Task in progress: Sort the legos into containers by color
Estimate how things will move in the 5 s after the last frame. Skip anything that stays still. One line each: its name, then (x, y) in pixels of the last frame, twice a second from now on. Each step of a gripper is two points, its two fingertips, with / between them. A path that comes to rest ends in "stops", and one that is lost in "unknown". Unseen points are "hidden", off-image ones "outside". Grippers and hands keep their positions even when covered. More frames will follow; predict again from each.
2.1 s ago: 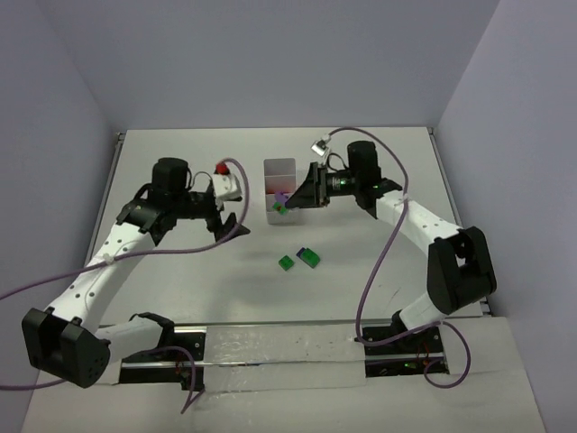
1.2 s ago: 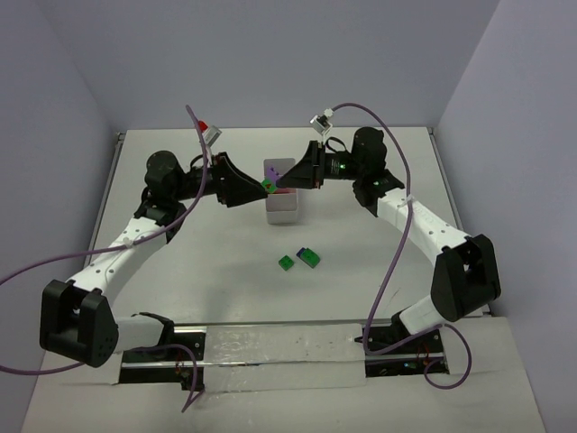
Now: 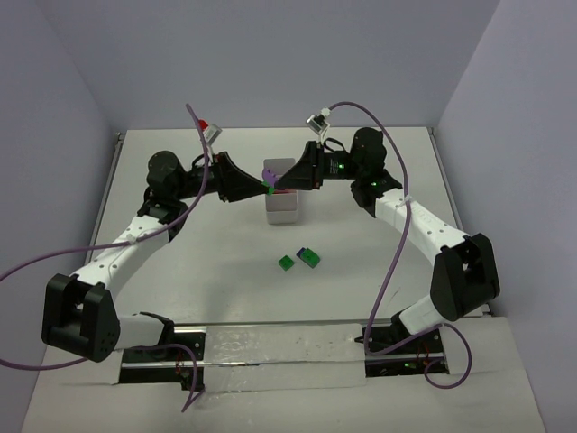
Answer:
purple lego brick: (270, 177) (283, 148) (285, 159) (288, 169) (288, 172) (285, 170) (285, 170) hidden hidden hidden hidden
small green lego brick: (268, 188) (254, 206) (250, 208) (248, 209) (247, 209) (247, 208) (247, 207) (251, 203) (268, 203) hidden hidden
robot's left gripper: (267, 186)/(268, 188) (252, 203)/(254, 205) (246, 207)/(249, 210) (245, 206)/(248, 209) (245, 206)/(248, 209) (244, 206)/(247, 209) (244, 206)/(247, 209) (251, 199)/(256, 202) (263, 198)/(272, 200) (268, 198)/(277, 200) (271, 200)/(283, 202)
robot's right gripper: (274, 184)/(274, 184) (286, 155)/(289, 154) (286, 160)/(296, 158) (286, 177)/(296, 173) (285, 176)/(295, 172) (284, 176)/(293, 173) (281, 174)/(296, 169) (280, 165)/(306, 156) (324, 174)/(353, 168) (330, 184)/(358, 177) (331, 188)/(359, 181)

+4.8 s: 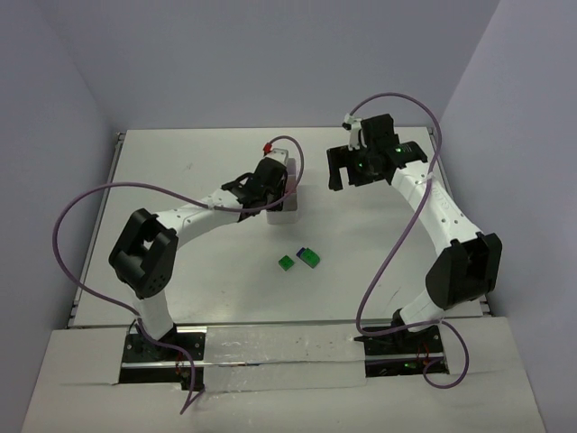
dark blue lego plate: (306, 256) (306, 256) (306, 256) (306, 256) (306, 256) (307, 255) (301, 234) (291, 207) (279, 207) (271, 214) (270, 220)
large rounded green lego: (309, 258) (309, 258) (309, 258) (309, 258) (309, 258) (311, 257) (306, 236) (296, 211) (285, 209) (279, 216) (276, 221)
robot's left gripper: (271, 199)/(281, 201) (270, 196)/(288, 200) (226, 162)/(252, 162) (212, 183)/(236, 182) (214, 184)/(239, 183) (215, 184)/(239, 183) (216, 187)/(241, 188) (237, 196)/(253, 196) (260, 204)/(270, 208) (262, 207)/(262, 222) (268, 208)/(268, 218)
robot's right gripper: (331, 186)/(359, 179) (334, 200)/(360, 192) (311, 245)/(328, 231) (300, 260)/(313, 244) (303, 260)/(315, 246) (305, 261)/(315, 249) (302, 256)/(308, 248) (294, 205)/(302, 197) (280, 211)/(286, 203) (276, 215)/(276, 212) (276, 219)/(275, 215)

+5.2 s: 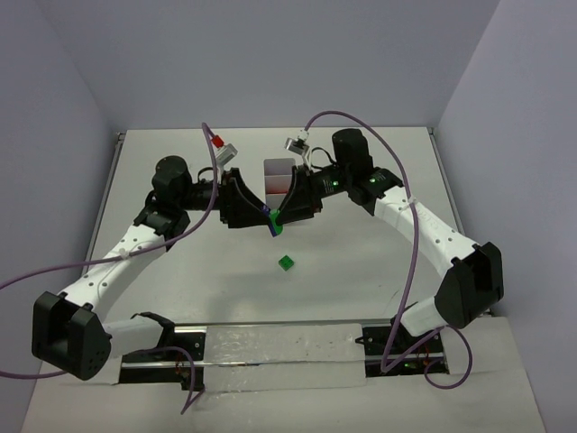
dark blue lego plate: (270, 221) (263, 218) (253, 214) (243, 201) (236, 189) (237, 188) (238, 185) (252, 168) (275, 165) hidden hidden
large rounded green lego: (276, 222) (282, 212) (290, 198) (287, 190) (287, 204) (286, 205) (281, 207) stops
robot's left gripper: (271, 210)/(271, 219) (272, 214)/(272, 219) (257, 214)/(259, 218) (236, 189)/(242, 191) (231, 183)/(238, 185) (231, 181)/(238, 182) (232, 181)/(239, 182) (245, 160)/(254, 161) (269, 157)/(279, 157) (268, 158)/(278, 158) (267, 160)/(287, 160)
robot's right gripper: (275, 221)/(274, 217) (275, 220)/(274, 216) (293, 202)/(293, 198) (279, 187)/(288, 183) (283, 196)/(293, 191) (282, 194)/(292, 189) (275, 200)/(296, 189) (286, 184)/(313, 175) (325, 164)/(354, 161) (323, 168)/(353, 164) (324, 179)/(352, 174)

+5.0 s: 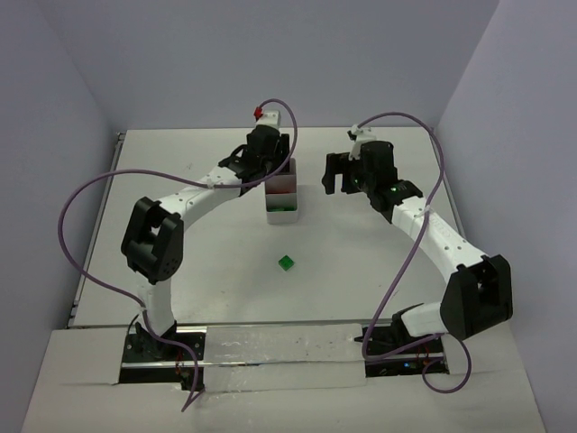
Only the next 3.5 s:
robot's left gripper: (267, 159)/(287, 160) (206, 118)/(234, 115) (169, 159)/(196, 152) (171, 158)/(198, 151) (172, 157)/(198, 150) (174, 152)/(204, 146) stops
robot's right gripper: (324, 180)/(352, 175) (287, 234)/(308, 214) (281, 277)/(295, 258) (280, 273)/(292, 259) (278, 242)/(286, 235) (282, 200)/(292, 195) (280, 203)/(290, 198) (274, 206)/(295, 195)

